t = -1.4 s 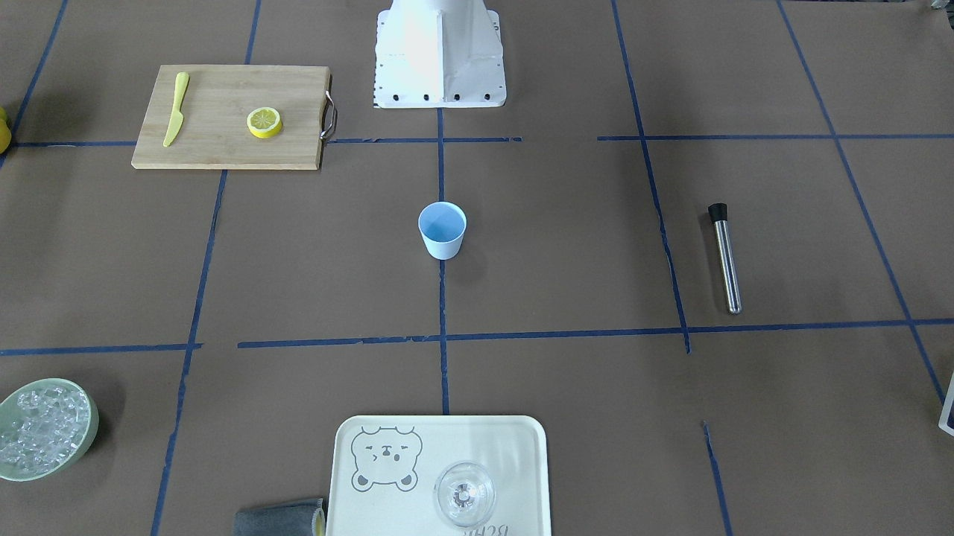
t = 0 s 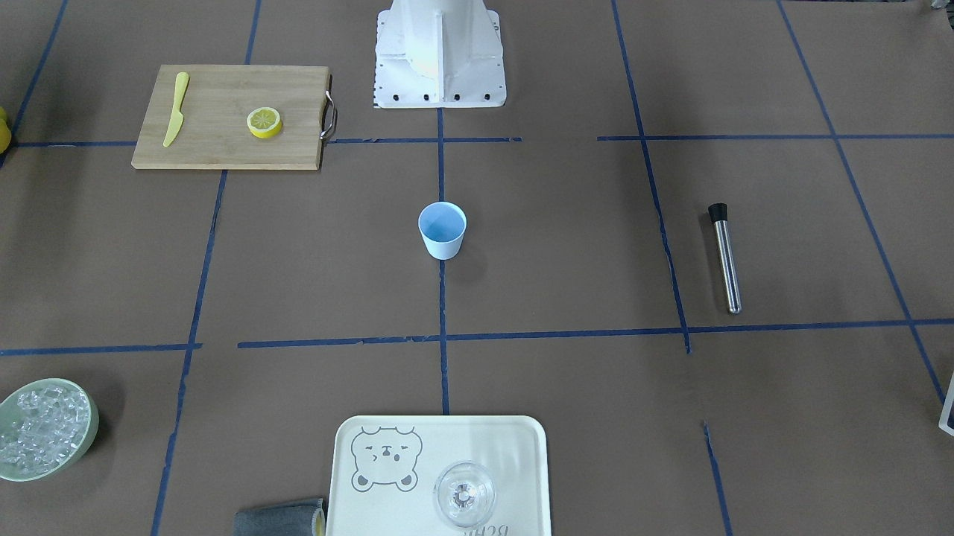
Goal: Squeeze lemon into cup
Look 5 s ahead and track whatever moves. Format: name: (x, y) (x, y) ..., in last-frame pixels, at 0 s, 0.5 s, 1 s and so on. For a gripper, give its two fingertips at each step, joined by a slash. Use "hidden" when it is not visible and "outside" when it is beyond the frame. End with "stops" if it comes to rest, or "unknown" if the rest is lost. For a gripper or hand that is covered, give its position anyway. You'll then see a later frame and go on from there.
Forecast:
robot's right gripper: outside outside (137, 135)/(72, 149) (245, 119)/(188, 125) (279, 115)/(227, 117) (287, 123)/(237, 124) stops

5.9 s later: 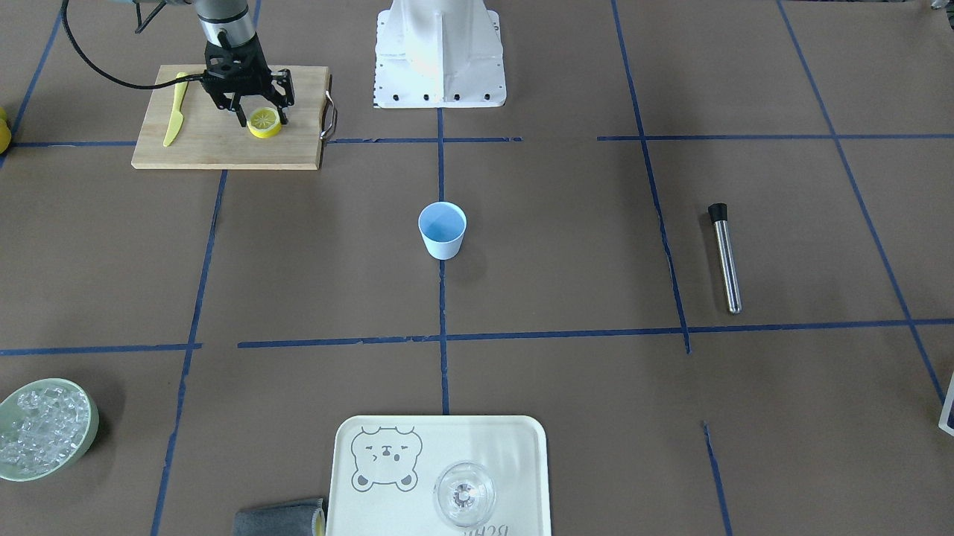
lemon slice: (264, 121) (263, 125) (291, 114) (324, 101) (360, 101) (396, 128) (417, 166) (437, 204) (444, 220) (443, 226) (443, 233)
robot's right gripper: (284, 124)/(246, 126) (280, 127)/(248, 128) (282, 116)/(257, 118) (325, 101)/(302, 102) (377, 94)/(352, 93) (419, 140)/(393, 138) (457, 205)/(431, 202) (458, 215)/(434, 212) (460, 214)/(430, 210) (475, 206)/(419, 200) (433, 200)/(372, 201)

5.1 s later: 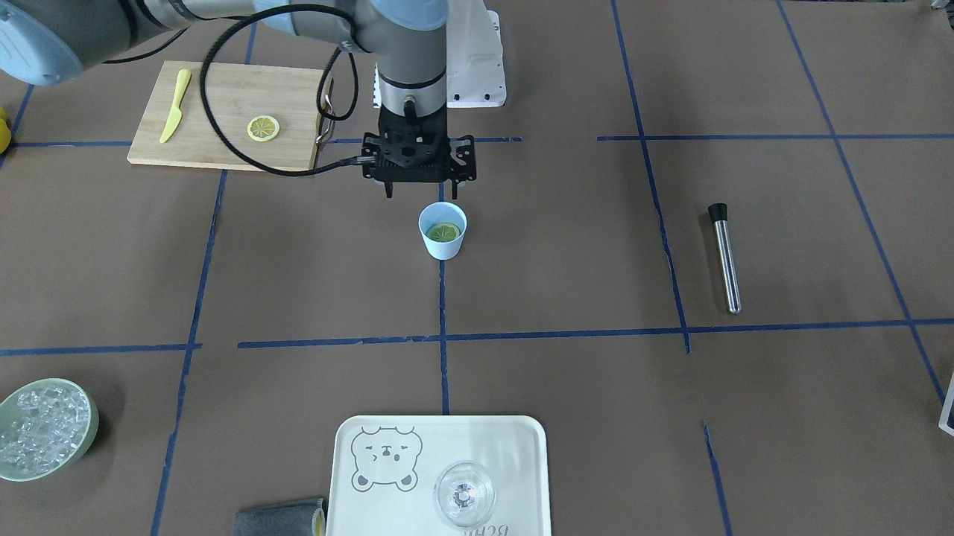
robot's left gripper: outside outside outside outside outside/(935, 161) (914, 197)/(862, 193) (854, 234)/(804, 228) (826, 257)/(774, 244) (797, 301)/(743, 279) (805, 323)/(747, 300) (782, 309)/(728, 299)
robot's right gripper: (415, 202)/(353, 204) (236, 226)/(162, 242) (35, 223)/outside outside outside outside outside stops

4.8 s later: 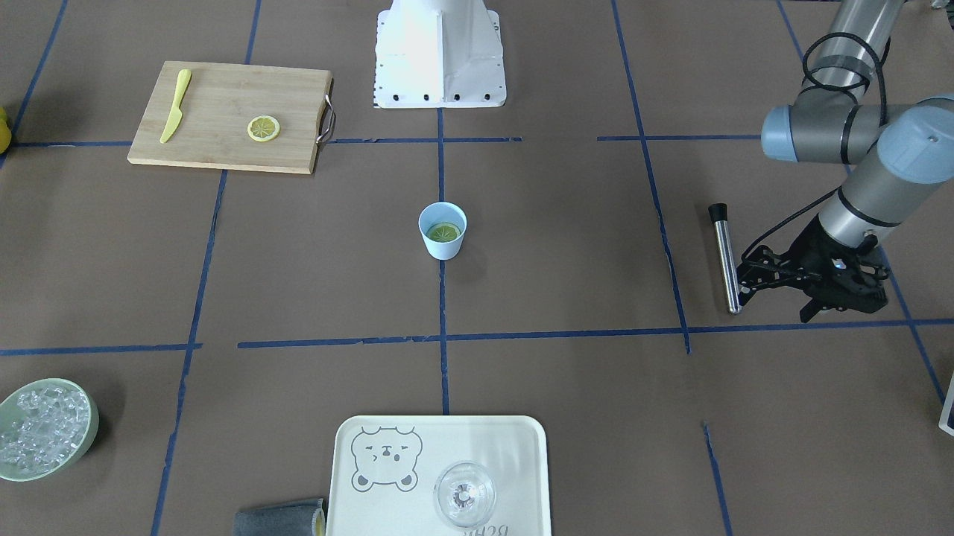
steel muddler with black tip: (724, 258) (724, 258) (724, 258) (724, 258) (717, 259) (708, 261) (663, 260) (599, 254) (543, 236) (486, 219) (436, 204)
robot's left gripper: (797, 319)/(741, 303) (772, 304)/(721, 297) (760, 303)/(721, 298) (744, 299)/(711, 294) (730, 298)/(715, 295) (718, 295)/(702, 291) (680, 311)/(661, 303) (575, 282)/(557, 269) (486, 207)/(472, 192) (437, 187)/(424, 172) (423, 190)/(411, 175)

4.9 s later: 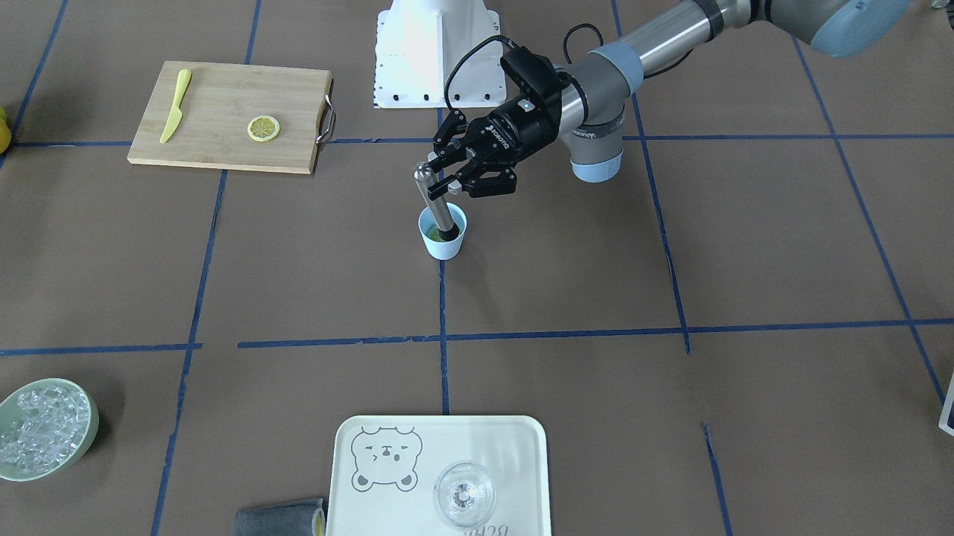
steel muddler with black tip: (437, 204) (434, 204) (431, 204) (433, 203) (442, 201) (451, 200) (532, 209) (619, 220) (705, 230) (718, 237) (718, 237)
robot's left gripper: (424, 191)/(412, 176) (420, 194)/(409, 179) (423, 207)/(412, 194) (412, 176)/(400, 161) (410, 181)/(397, 164) (462, 215)/(444, 202) (597, 246)/(579, 242) (708, 256)/(690, 257) (732, 267)/(715, 268) (733, 271)/(715, 273) (763, 268)/(707, 271)

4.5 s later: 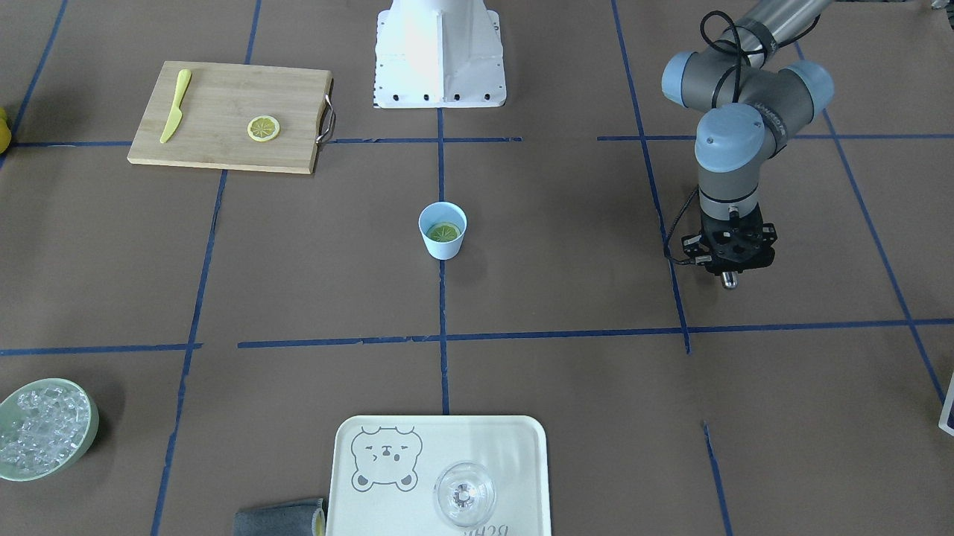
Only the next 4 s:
robot's left gripper: (733, 271)/(715, 273) (764, 269)/(708, 271) (872, 266)/(803, 257) outside outside outside stops

